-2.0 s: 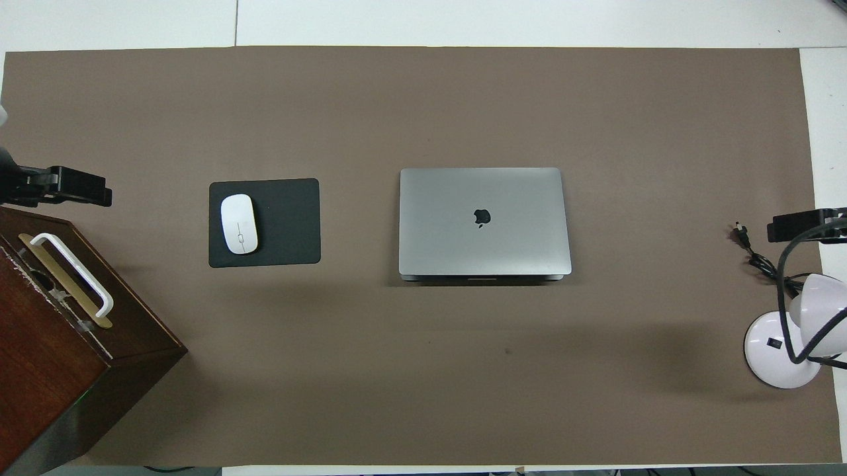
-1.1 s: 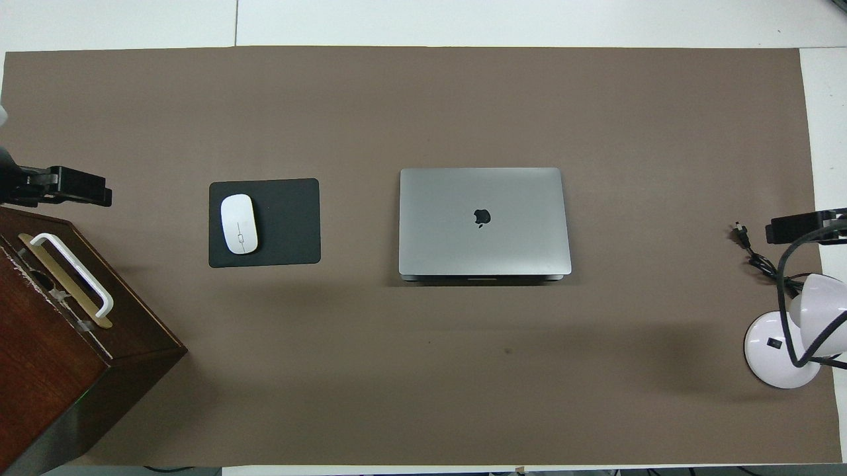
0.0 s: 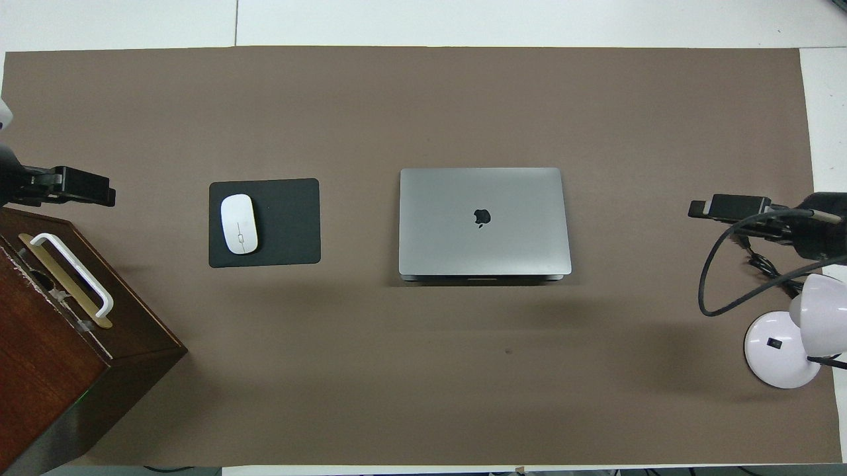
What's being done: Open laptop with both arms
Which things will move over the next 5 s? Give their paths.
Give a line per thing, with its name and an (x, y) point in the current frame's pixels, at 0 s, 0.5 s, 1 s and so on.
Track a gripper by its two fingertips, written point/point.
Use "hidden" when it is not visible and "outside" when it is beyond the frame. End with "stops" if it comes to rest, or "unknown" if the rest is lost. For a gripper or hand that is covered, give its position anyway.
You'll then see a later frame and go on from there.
robot's left gripper: (107, 196)/(35, 197) (105, 192)/(48, 193) (79, 195)/(78, 195) (148, 195)/(148, 195) (223, 225)/(223, 224) (271, 250)/(270, 250) (325, 264)/(324, 263) (356, 276)/(356, 275) (375, 290)/(374, 290) (393, 288)/(392, 288) (403, 282)/(403, 281)
robot's right gripper: (734, 225)/(691, 209) (639, 235)/(612, 204) (583, 266)/(560, 228) (554, 301)/(536, 264) (527, 319)/(509, 282) (525, 322)/(507, 285) (526, 322)/(506, 286) (524, 318)/(505, 281) (523, 312)/(504, 275) (527, 308)/(507, 272) (529, 305)/(509, 268)

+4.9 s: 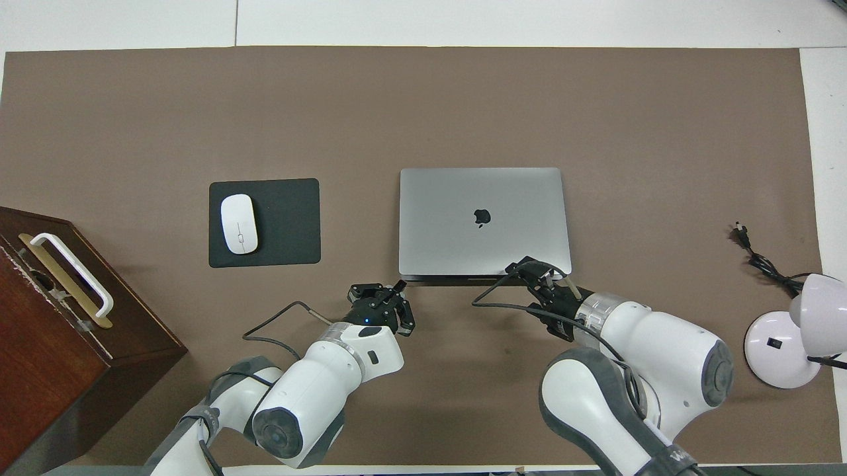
robot's left gripper: (402, 282)/(402, 282) (408, 274)/(408, 274) (412, 270)/(412, 270) stops
robot's right gripper: (529, 305)/(510, 268) (529, 304)/(509, 268) (529, 304)/(510, 268) (528, 299)/(509, 263) (525, 288)/(507, 251) (523, 274)/(505, 238) (521, 268)/(502, 231) (512, 249)/(495, 211) (502, 223)/(486, 183) (509, 177)/(495, 134) (513, 157)/(500, 112)

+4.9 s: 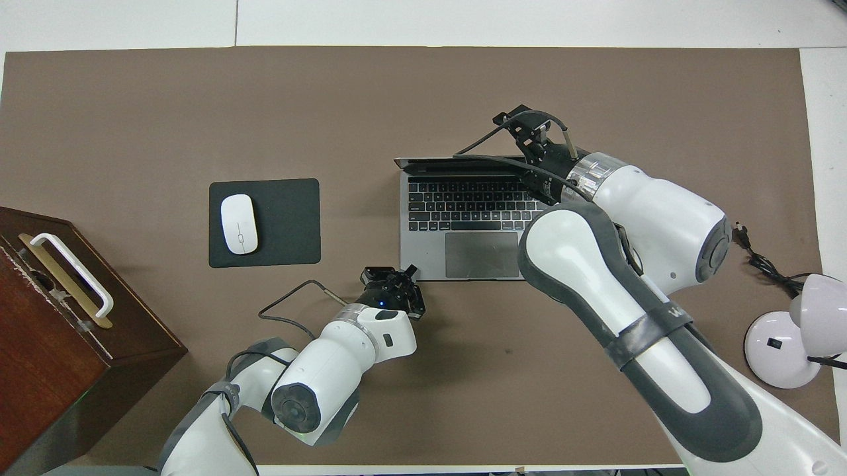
silver laptop: (484, 217) (486, 203) (486, 196) stops
robot's left gripper: (412, 267)/(412, 267) (412, 267)/(412, 267) (412, 267)/(412, 267) (412, 267)/(412, 267) (412, 267)/(412, 267) (411, 262)/(410, 262) (409, 250)/(408, 250) (408, 237)/(408, 237) (385, 221)/(384, 220) (348, 202)/(347, 202) (247, 185)/(247, 185)
robot's right gripper: (511, 163)/(498, 119) (515, 142)/(503, 96) (515, 129)/(504, 82) (510, 119)/(500, 71) (481, 122)/(473, 69) (487, 78)/(492, 8) outside outside outside outside/(827, 113) outside/(775, 242)

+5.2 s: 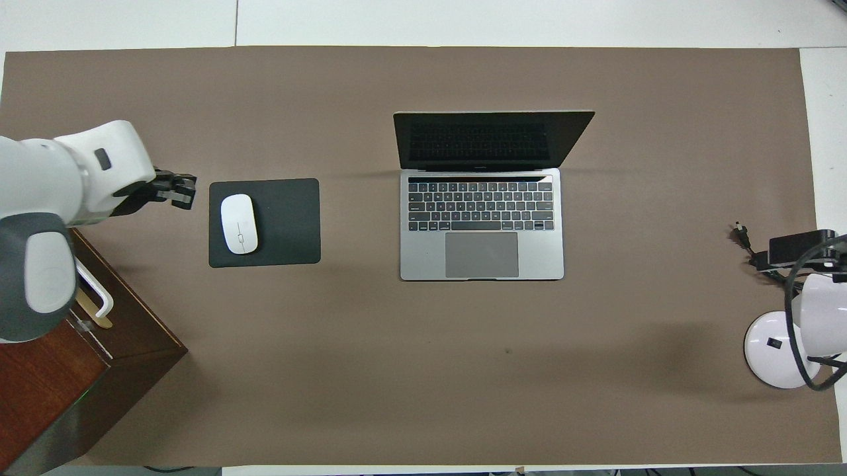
robot's left gripper: (187, 180)/(186, 180) (142, 188)/(91, 181) (90, 202)/(17, 197) (63, 207)/outside (50, 191)/outside (42, 189)/outside (42, 190)/outside (44, 191)/outside (47, 194)/outside stops
robot's right gripper: (835, 272)/(763, 261) (815, 259)/(747, 247) (835, 258)/(762, 249) (833, 266)/(760, 257) (831, 252)/(759, 249) (829, 249)/(757, 247) (819, 249)/(747, 246) (802, 236)/(731, 231) (802, 226)/(731, 220) (818, 206)/(744, 202) (836, 182)/(759, 179)

